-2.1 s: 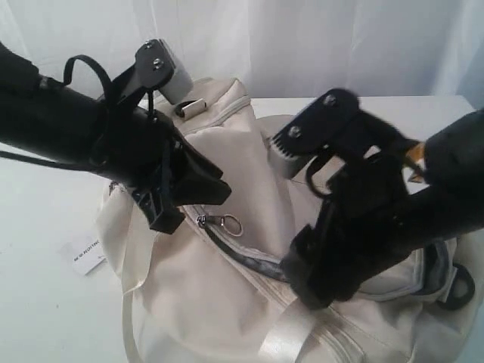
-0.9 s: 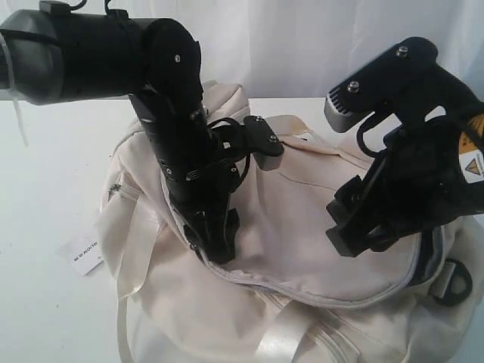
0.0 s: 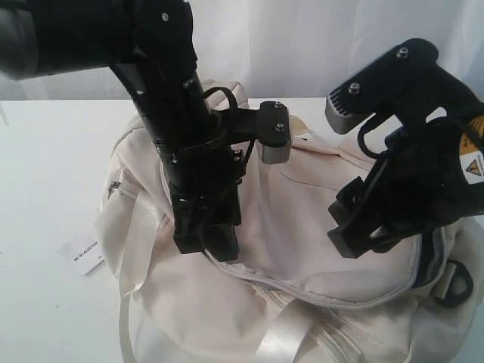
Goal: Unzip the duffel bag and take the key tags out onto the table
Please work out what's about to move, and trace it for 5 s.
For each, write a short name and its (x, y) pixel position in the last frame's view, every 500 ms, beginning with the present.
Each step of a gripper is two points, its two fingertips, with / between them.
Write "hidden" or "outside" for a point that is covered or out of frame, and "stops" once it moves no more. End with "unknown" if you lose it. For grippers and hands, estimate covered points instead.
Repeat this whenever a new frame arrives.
robot's left gripper: (233, 224)/(235, 262) (230, 227)/(229, 265) (224, 243)/(223, 285) (223, 256)/(222, 281) (237, 220)/(237, 245) (242, 204)/(242, 207) (212, 216)/(226, 259) (211, 206)/(230, 242) (216, 222)/(236, 247) (224, 216)/(241, 243) (228, 231)/(243, 253)
robot's right gripper: (334, 215)/(385, 178) (336, 215)/(386, 178) (337, 216)/(387, 179) (338, 216)/(388, 179) (339, 215)/(389, 177) (307, 229)/(347, 183) (303, 229)/(343, 184) stops

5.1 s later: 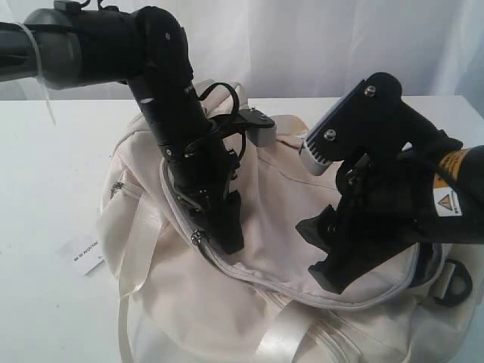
robot's left gripper: (228, 231)/(243, 252) (227, 218)/(242, 239) (217, 215)/(229, 239) (223, 230)/(234, 252) (228, 227)/(230, 230) (222, 190)/(224, 194) (221, 184)/(223, 188) (220, 185)/(222, 188) (217, 184)/(219, 188) (214, 184)/(217, 188) (197, 181)/(200, 185)
robot's right gripper: (302, 231)/(342, 186) (302, 231)/(343, 187) (303, 232)/(344, 188) (303, 232)/(344, 188) (304, 232)/(345, 188) (293, 231)/(332, 179) (247, 252)/(280, 191) (242, 249)/(270, 181) (281, 273)/(314, 193) (270, 285)/(284, 237) (296, 264)/(297, 261)

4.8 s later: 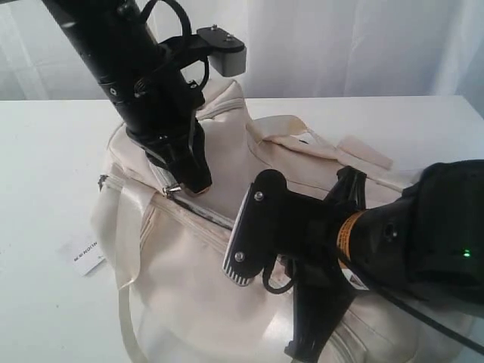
cream duffel bag: (278, 242) (280, 242) (283, 243) (290, 246) (295, 248) (295, 248) (295, 249) (297, 250) (299, 252) (301, 254) (301, 256)
robot's left gripper: (202, 182)/(205, 186) (182, 177)/(184, 180) (178, 163)/(181, 167) (183, 156)/(186, 160) (194, 159)/(197, 163) (197, 161)/(200, 164) (202, 154)/(205, 158) (212, 141)/(215, 144) (210, 152)/(213, 156) (217, 161)/(220, 165) (215, 175)/(218, 178)
robot's right gripper: (291, 263)/(292, 260) (305, 267)/(306, 264) (321, 276)/(322, 273) (361, 294)/(362, 291) (309, 257)/(338, 202) (210, 253)/(240, 203) (238, 238)/(240, 235) (245, 253)/(246, 251) (268, 266)/(269, 264) (292, 262)/(294, 259) (214, 255)/(248, 208)

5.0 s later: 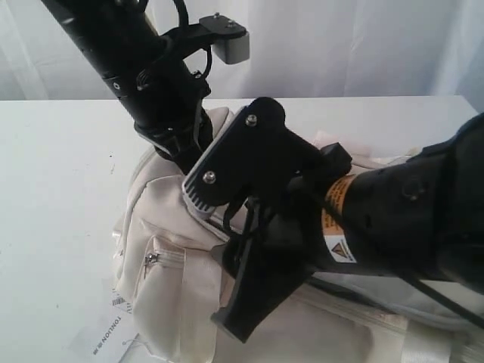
robot's left gripper: (215, 175)/(218, 178) (216, 149)/(219, 153) (222, 137)/(225, 141) (233, 132)/(236, 136) (248, 120)/(251, 123) (258, 105)/(261, 107) (242, 98)/(261, 107) (184, 65)/(202, 79) (71, 117)/(73, 120) (87, 211)/(89, 213) (86, 208)/(88, 210)
robot's right gripper: (214, 255)/(248, 208) (224, 249)/(240, 227) (241, 244)/(243, 242) (246, 251)/(248, 249) (249, 262)/(250, 260) (248, 264)/(249, 262) (248, 268)/(250, 266) (250, 281)/(264, 264) (312, 273)/(364, 211) (350, 337)/(369, 267) (354, 213)/(356, 209)

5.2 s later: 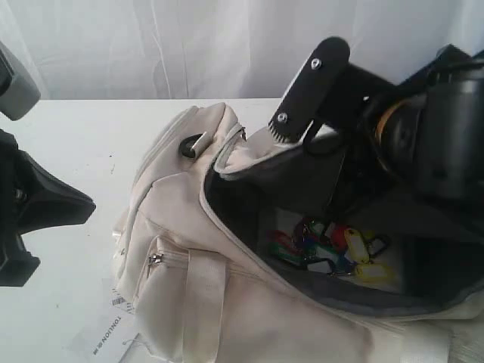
cream duffel bag: (302, 248) (306, 236) (306, 238) (304, 243) (302, 245) (302, 244) (302, 242) (302, 242) (302, 242) (302, 244) (302, 250)
robot's left gripper: (87, 208)/(89, 210) (92, 207)/(94, 210) (94, 207)/(96, 209) (97, 209)/(99, 211) (78, 196)/(80, 198) (80, 197)/(82, 200) (80, 198)/(82, 202) (103, 227)/(105, 230) (236, 125)/(238, 127) (285, 208)/(319, 219) (296, 218)/(331, 230)
robot's right gripper: (362, 146)/(364, 143) (361, 74)/(364, 71) (351, 99)/(368, 84) (367, 36)/(406, 17) (316, 156)/(317, 156) (271, 118)/(271, 118) (370, 27)/(370, 27) (452, 101)/(452, 101) outside outside outside

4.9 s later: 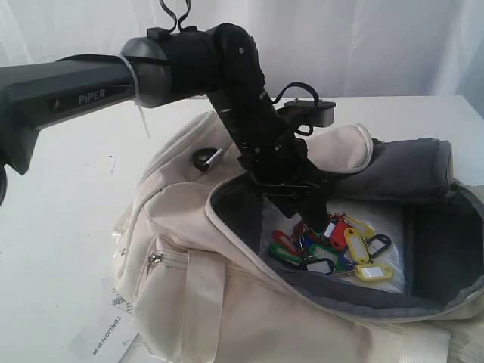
ring of colourful key tags: (331, 247) (335, 249) (338, 252) (351, 254) (363, 257) (312, 198) (253, 129) (191, 144) (127, 180) (63, 216) (85, 235)
robot's left gripper: (296, 216)/(332, 228) (295, 225)/(335, 239) (307, 241)/(348, 258) (336, 248)/(371, 259) (353, 242)/(369, 247) (317, 160)/(333, 168) (259, 81)/(273, 92) outside (63, 37)/(81, 49) (52, 180)/(67, 188) (89, 198)/(100, 203)

